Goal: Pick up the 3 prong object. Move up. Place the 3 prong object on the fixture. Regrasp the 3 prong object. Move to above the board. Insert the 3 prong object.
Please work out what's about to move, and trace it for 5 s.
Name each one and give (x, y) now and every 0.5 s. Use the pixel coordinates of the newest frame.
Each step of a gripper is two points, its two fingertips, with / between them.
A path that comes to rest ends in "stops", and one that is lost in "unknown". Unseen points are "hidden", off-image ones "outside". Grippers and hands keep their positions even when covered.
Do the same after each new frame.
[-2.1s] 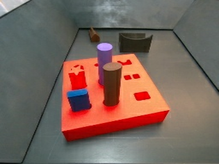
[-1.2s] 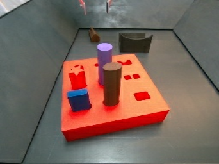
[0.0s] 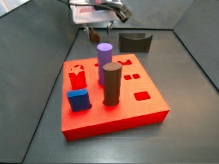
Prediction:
brown three-prong peg: (94, 35) (94, 35) (92, 35) (91, 35) (91, 30) (91, 23) (91, 15) (90, 4) hidden hidden (108, 0)
gripper: (108, 35)/(91, 37) (103, 38)/(87, 41) (98, 38)/(91, 39) (96, 38)/(89, 39) (96, 34)/(89, 35) (96, 27)/(88, 28) (96, 19)/(88, 20) (95, 8)/(87, 9) outside outside (112, 0)/(102, 0)

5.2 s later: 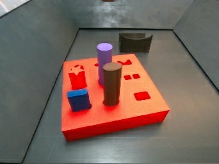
brown three-prong peg: (108, 0) (116, 0) (123, 1) (130, 2) (137, 4) (136, 17) (136, 31) (136, 35) stops
gripper: (115, 0)/(104, 0) (123, 2)/(112, 3) (130, 4)/(120, 5) (137, 4)/(127, 4) (145, 5)/(134, 5) (142, 22)/(133, 22) (141, 37)/(132, 37) (145, 38)/(128, 38) (150, 27)/(128, 27) (153, 11)/(130, 11) (158, 1)/outside

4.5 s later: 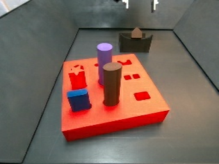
brown three-prong peg: (136, 35) (136, 35) (136, 35) (136, 35) (136, 35) (136, 35) (136, 35) (136, 35) (136, 35) hidden (138, 27)
gripper: (153, 11)/(130, 11) (158, 1)/outside (157, 2)/outside (155, 1)/outside outside outside outside (148, 10)/(126, 9) (145, 25)/(125, 25) (145, 36)/(125, 36) (142, 31)/(133, 31)

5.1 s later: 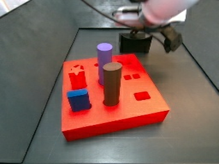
brown three-prong peg: (138, 27) (142, 6) hidden hidden hidden hidden (111, 0) (107, 0) (101, 11) (100, 30) (100, 38)
gripper: (143, 27)/(133, 27) (148, 6)/(138, 7) outside outside outside outside outside outside (112, 2)/outside (110, 32)/(97, 28) (109, 41)/(97, 37)

